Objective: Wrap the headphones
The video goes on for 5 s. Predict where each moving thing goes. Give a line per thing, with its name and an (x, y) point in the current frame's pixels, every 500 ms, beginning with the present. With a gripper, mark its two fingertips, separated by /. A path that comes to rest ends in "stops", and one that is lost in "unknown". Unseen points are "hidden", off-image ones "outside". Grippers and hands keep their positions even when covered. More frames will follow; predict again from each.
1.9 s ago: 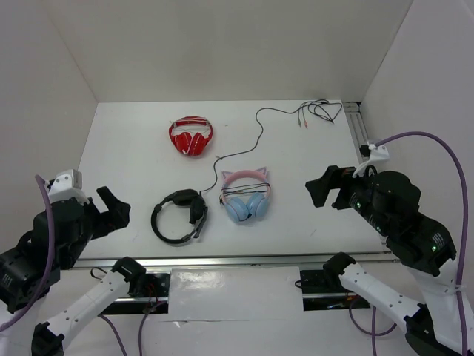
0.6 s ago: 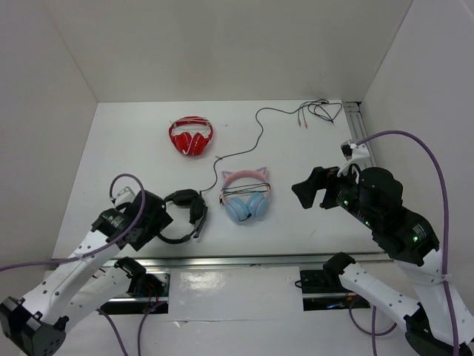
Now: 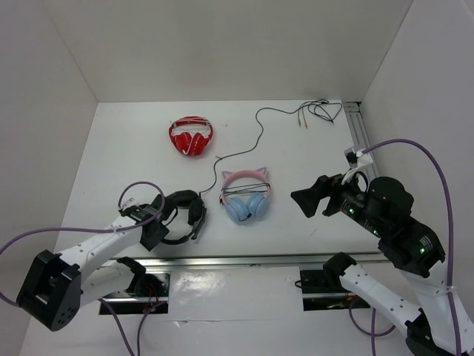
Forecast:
black headset with cable: (179, 217) (182, 204) (187, 156) (196, 151) (198, 157) (198, 157) (192, 150) (171, 133) (151, 129) (153, 141) (173, 173)
robot's left gripper: (152, 244)/(161, 236) (156, 232)/(157, 232) (153, 150)/(155, 150) (159, 150)/(160, 150) (163, 153)/(165, 153) (167, 158)/(168, 157) (172, 168)/(173, 167) (162, 163)/(162, 161) (136, 162)/(137, 161) (133, 173)/(134, 172) (144, 191)/(145, 191)
robot's right gripper: (290, 190)/(313, 182) (285, 195)/(306, 185) (267, 181)/(288, 170) (248, 166)/(270, 152) (249, 153)/(269, 139) (252, 153)/(252, 153) (243, 161)/(243, 161) (216, 183)/(217, 183) (190, 205)/(190, 205) (175, 220)/(175, 220) (182, 207)/(182, 207)

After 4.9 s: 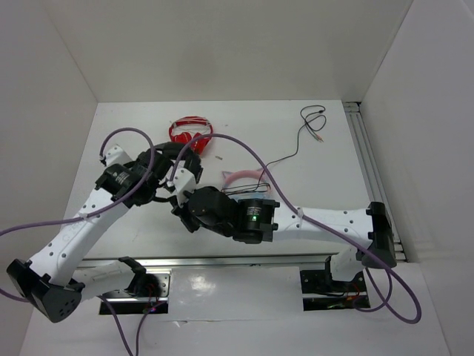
black headset with cable: (170, 170) (187, 184) (204, 197) (209, 208) (205, 215) (199, 196) (204, 197) (206, 206) (209, 208) (191, 170) (177, 119)
robot's left gripper: (141, 190)/(142, 189) (166, 188)/(167, 188) (173, 193)/(174, 193) (178, 194)/(179, 194) (178, 207)/(179, 207) (163, 190)/(164, 190) (173, 188)/(174, 188) (175, 193)/(176, 193) (175, 200)/(176, 200) (166, 176)/(167, 176) (154, 120)/(155, 119)
robot's right gripper: (174, 210)/(174, 210) (203, 191)/(203, 190) (219, 174)/(221, 172) (230, 159)/(232, 157) (217, 155)/(223, 149) (206, 186)/(219, 170) (198, 182)/(212, 166) (212, 163)/(212, 163) (237, 120)/(237, 120) (199, 155)/(199, 155) (177, 193)/(182, 185)

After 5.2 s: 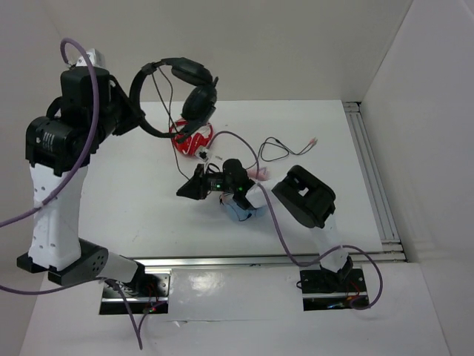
black headset with cable: (175, 99) (147, 118) (169, 164) (200, 194) (199, 195) (181, 178) (153, 117) (153, 143) (176, 180) (202, 205) (188, 212)
robot's left gripper: (141, 112)/(142, 111) (117, 135)/(118, 135) (139, 181)/(140, 180) (174, 193)/(175, 193) (164, 186)/(165, 186) (147, 169)/(148, 169) (115, 122)/(116, 121) (118, 142)/(119, 141) (151, 188)/(152, 188) (175, 201)/(176, 201) (158, 199)/(159, 199)
robot's right gripper: (177, 193)/(178, 191) (168, 215)/(168, 215) (173, 165)/(173, 165) (210, 141)/(210, 141) (209, 136)/(211, 133) (171, 185)/(179, 170) (184, 211)/(187, 205) (174, 224)/(174, 224) (191, 191)/(191, 191) (230, 148)/(230, 148) (214, 149)/(222, 140)

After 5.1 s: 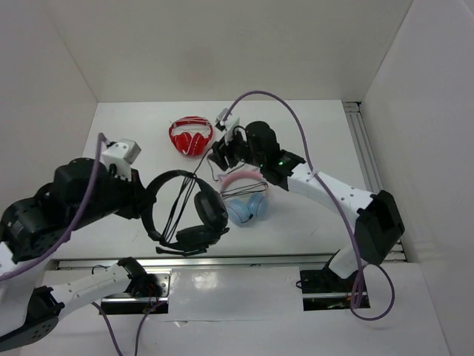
black headset with cable: (185, 212) (164, 193) (142, 146) (147, 137) (182, 198) (208, 189) (199, 197) (189, 186) (179, 172) (166, 160) (161, 158)
robot's left gripper: (155, 196)/(156, 196) (132, 184)/(133, 184) (105, 155)/(106, 154) (110, 152)/(111, 151) (149, 197)/(150, 197) (178, 190)/(179, 191) (164, 181)/(166, 181) (156, 167)/(157, 167) (142, 167)/(144, 167) (128, 163)/(129, 162) (126, 164)/(128, 163)
robot's right gripper: (207, 157)/(216, 145) (171, 191)/(180, 177) (182, 208)/(182, 208) (161, 249)/(161, 249) (197, 201)/(197, 201) (239, 147)/(239, 147) (202, 145)/(205, 140) (169, 178)/(173, 170) (174, 182)/(176, 178) (180, 195)/(181, 194) (178, 202)/(179, 199)

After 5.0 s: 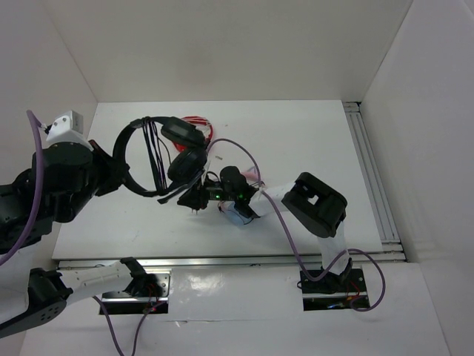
black headset with cable: (161, 158) (159, 157) (154, 142) (174, 181) (198, 209) (208, 207) (201, 199) (183, 188) (178, 195) (180, 202) (180, 202)
robot's left gripper: (126, 164)/(128, 163) (125, 163)/(127, 163) (117, 154)/(118, 153) (141, 181)/(142, 180) (178, 205)/(179, 205) (180, 197)/(181, 198) (168, 183)/(169, 183) (153, 190)/(154, 190) (149, 205)/(150, 204) (142, 204)/(167, 195) (115, 188)/(142, 177)
robot's right gripper: (178, 202)/(179, 199) (177, 203)/(177, 202) (176, 222)/(177, 221) (170, 235)/(171, 233) (224, 187)/(225, 186) (228, 171)/(230, 167) (243, 160)/(262, 140) (256, 151)/(281, 141) (245, 168)/(269, 156) (235, 177)/(259, 162) (256, 182)/(281, 171)

